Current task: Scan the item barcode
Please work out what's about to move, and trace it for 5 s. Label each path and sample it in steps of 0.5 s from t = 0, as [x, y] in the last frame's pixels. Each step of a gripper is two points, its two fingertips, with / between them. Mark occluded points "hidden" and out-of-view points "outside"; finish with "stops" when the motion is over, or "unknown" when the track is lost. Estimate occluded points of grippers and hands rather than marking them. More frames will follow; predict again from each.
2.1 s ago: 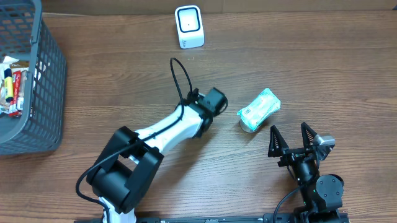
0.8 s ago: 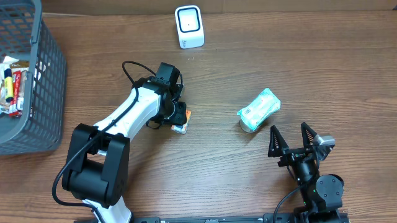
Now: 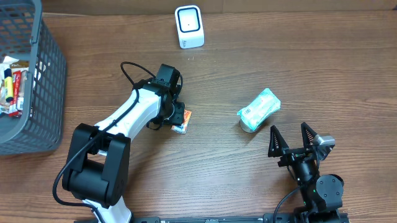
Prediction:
robot's left gripper: [169, 121]/[180, 121] [172, 117]/[184, 118] [171, 117]/[182, 117] [171, 117]/[182, 118] [170, 121]/[182, 122] [180, 123]/[187, 123] [175, 115]/[175, 115] [168, 118]/[168, 118] [179, 120]/[180, 121] [178, 121]/[184, 124] [170, 103]/[194, 107]

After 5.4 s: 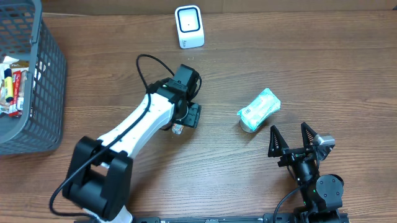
teal wipes pack: [259, 109] [259, 109] [259, 109] [259, 109] [259, 109] [259, 109] [259, 109] [259, 109] [259, 109] [260, 108] [243, 100]
robot's left gripper: [175, 116]/[194, 120] [180, 125]/[185, 126] [176, 123]/[189, 126] [193, 87]/[211, 90] [243, 96]/[258, 103] [250, 106]/[256, 109] [252, 107]/[252, 107] [231, 89]/[242, 93] [238, 109]/[252, 114] [246, 114]/[246, 114] [231, 102]/[231, 102]

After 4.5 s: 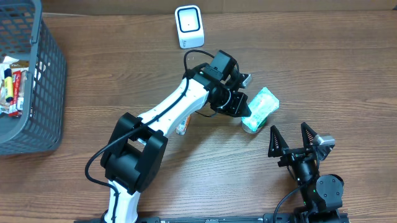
small orange packet: [183, 121] [183, 121] [183, 121] [183, 121] [183, 121] [184, 122] [194, 123] [200, 125] stops
teal wipes pack: [260, 108] [243, 100] [229, 114] [223, 120] stops
robot's left gripper: [246, 114]/[246, 114] [231, 102]/[231, 102] [214, 114]/[214, 114] [211, 121]/[211, 121] [185, 99]/[200, 101] [177, 117]/[191, 120] [188, 124]/[191, 125] [194, 127]/[204, 127] [188, 86]/[203, 87] outside outside

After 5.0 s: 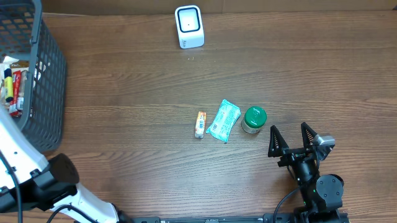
beige and brown snack bag: [10, 86] [10, 86] [10, 87] [9, 88] [1, 67] [51, 38] [152, 80] [154, 104] [151, 115] stops
yellow highlighter: [9, 85] [9, 85] hidden hidden hidden [27, 12] hidden hidden hidden [146, 110] [146, 110]
red stick packet: [15, 93] [15, 93] [14, 93] [14, 94] [1, 68] [47, 45] [146, 85] [153, 108] [154, 120] stops
robot's left gripper: outside outside/[14, 65] [3, 103]/[32, 92] [20, 96]/[21, 95] outside [46, 37]/[47, 37] [152, 81]/[152, 81] [156, 112]/[156, 112] [147, 118]/[163, 115] [138, 101]/[158, 97] [84, 88]/[116, 78]

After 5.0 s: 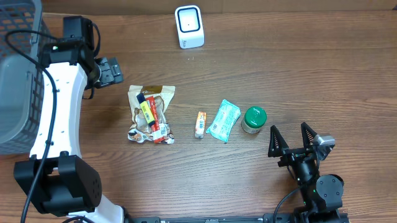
robot's right gripper: [274, 128]/[302, 124] [274, 128]/[302, 124] [274, 128]/[302, 124] [274, 128]/[302, 124] [274, 128]/[302, 124] [276, 127]/[305, 124] [285, 124]/[312, 123] [294, 92]/[327, 105] [258, 90]/[258, 90] [214, 112]/[218, 113] [205, 124]/[210, 124]

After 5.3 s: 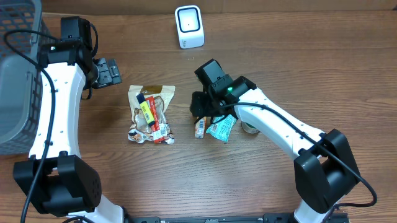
yellow highlighter: [146, 110] [146, 110] [146, 110] [146, 110] hidden hidden [121, 110] stops
robot's right gripper: [190, 109]/[201, 109] [166, 104]/[177, 102] [147, 120]/[159, 113] [133, 103]/[148, 94] [138, 112]/[149, 105] [140, 116]/[145, 112] [138, 119]/[148, 112] [135, 124]/[146, 114] [155, 137]/[167, 128] stops

